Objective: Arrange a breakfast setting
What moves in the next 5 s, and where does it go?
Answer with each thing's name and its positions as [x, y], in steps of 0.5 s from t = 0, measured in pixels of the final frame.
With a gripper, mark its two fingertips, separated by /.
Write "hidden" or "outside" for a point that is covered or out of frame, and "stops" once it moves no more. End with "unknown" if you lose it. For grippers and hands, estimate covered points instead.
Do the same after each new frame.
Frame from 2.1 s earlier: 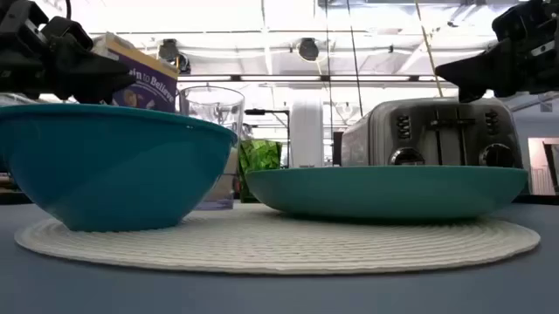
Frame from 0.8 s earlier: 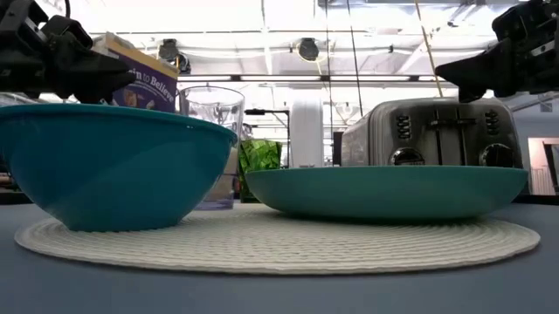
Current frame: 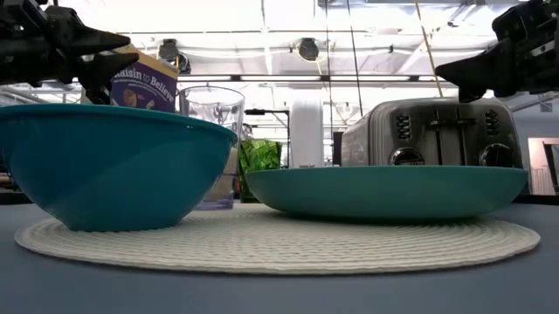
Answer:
robot's left gripper: [139, 57]/[130, 41] [139, 29]/outside outside outside outside [130, 11]/[145, 10] [119, 31]/[133, 34] [110, 53]/[124, 57] [114, 63]/[123, 67] [117, 65]/[121, 66] [127, 63]/[127, 63]

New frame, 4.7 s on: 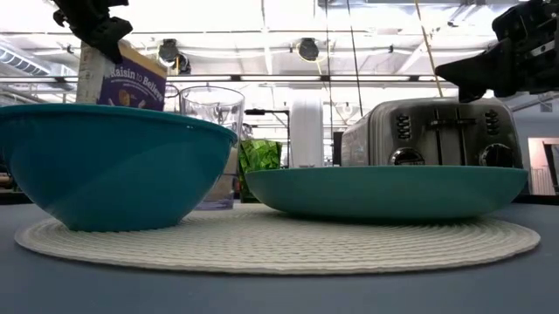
purple cereal box: [119, 127] [132, 125] [149, 121] [179, 103] [202, 74] [221, 54] [239, 35] [259, 19] [286, 15] [313, 12] [327, 10]
robot's left gripper: [118, 65]/[120, 66] [133, 59]/[134, 59] [143, 52]/[143, 52] [161, 32]/[161, 32] [172, 8]/[172, 8] outside outside outside outside outside outside
robot's right gripper: [434, 77]/[434, 78] [434, 77]/[434, 78] [434, 77]/[434, 78] [434, 76]/[433, 76] [434, 51]/[434, 52] [436, 39]/[434, 42] [437, 38]/[433, 43] [437, 29]/[427, 52] [439, 24]/[426, 56] [434, 15]/[421, 50] [422, 8]/[408, 43]

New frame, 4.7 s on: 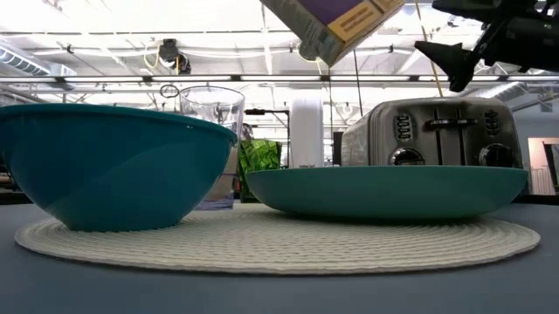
purple cereal box: [323, 10] [329, 9] [335, 8] [338, 7] [341, 6] [341, 5] [340, 5] [343, 6] [353, 8] [363, 10] [373, 11]
robot's right gripper: [427, 16]/[414, 50] [412, 8]/[399, 42] outside/[375, 27] outside/[367, 15] outside outside outside outside outside outside/[384, 13] outside/[397, 14]

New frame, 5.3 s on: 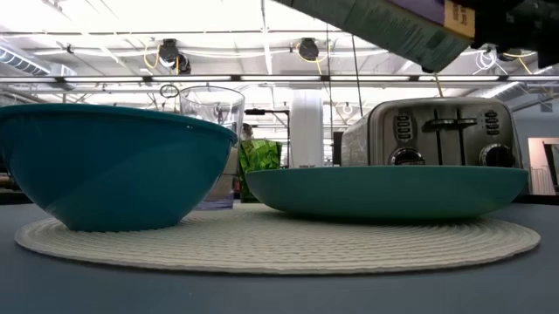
purple cereal box: [371, 12] [362, 10] [353, 14] [343, 17] [338, 8] [320, 22] [314, 30] [307, 30] [296, 28] [289, 31] [284, 31]
robot's right gripper: outside/[399, 15] outside/[404, 15] [437, 24]/[414, 50] [438, 17]/[414, 44] outside/[412, 20] [426, 6]/[403, 33] [423, 15]/[401, 40] [421, 7]/[398, 32] outside/[394, 11] [408, 4]/[385, 27] [404, 4]/[382, 26]

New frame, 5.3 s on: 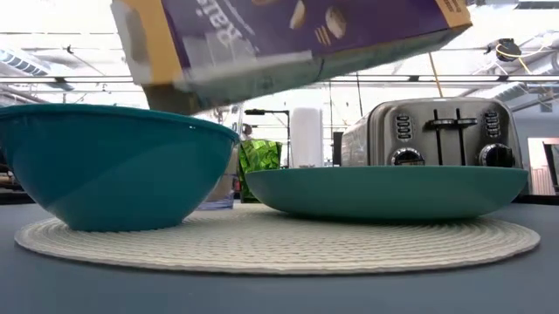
purple cereal box: [281, 21] [273, 38] [274, 16] [267, 38] [266, 26] [269, 26] [263, 27] [260, 25] [257, 26] [256, 20] [259, 21]
blue plastic bowl: [118, 164] [127, 158] [117, 164] [139, 151] [115, 164] [118, 164] [121, 163] [124, 165] [130, 164] [126, 165] [125, 165]
robot's right gripper: outside/[378, 11] [396, 3]/[375, 24] outside outside/[373, 16] outside/[364, 8] outside/[368, 7] outside/[364, 10] outside/[362, 9] outside/[357, 9] outside/[361, 4] outside/[357, 2]

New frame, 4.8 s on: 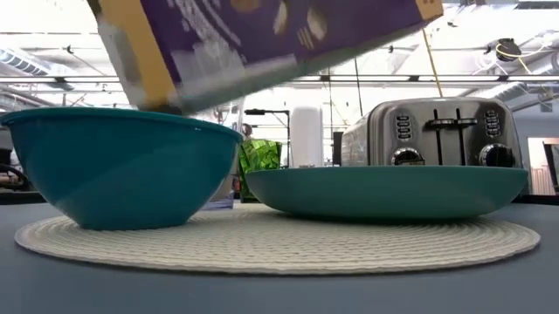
robot's left gripper: outside outside [149, 19]/[143, 0] [116, 53]/[105, 31] [95, 18]/outside [76, 28]/outside [111, 3]/outside [124, 17]/outside outside [125, 8]/[125, 8] [121, 8]/[121, 8]
robot's right gripper: outside/[358, 2] outside/[361, 2] outside/[359, 2] outside/[358, 1] outside/[359, 1] outside/[360, 3] outside/[360, 2] outside/[360, 4] outside/[360, 1] outside outside

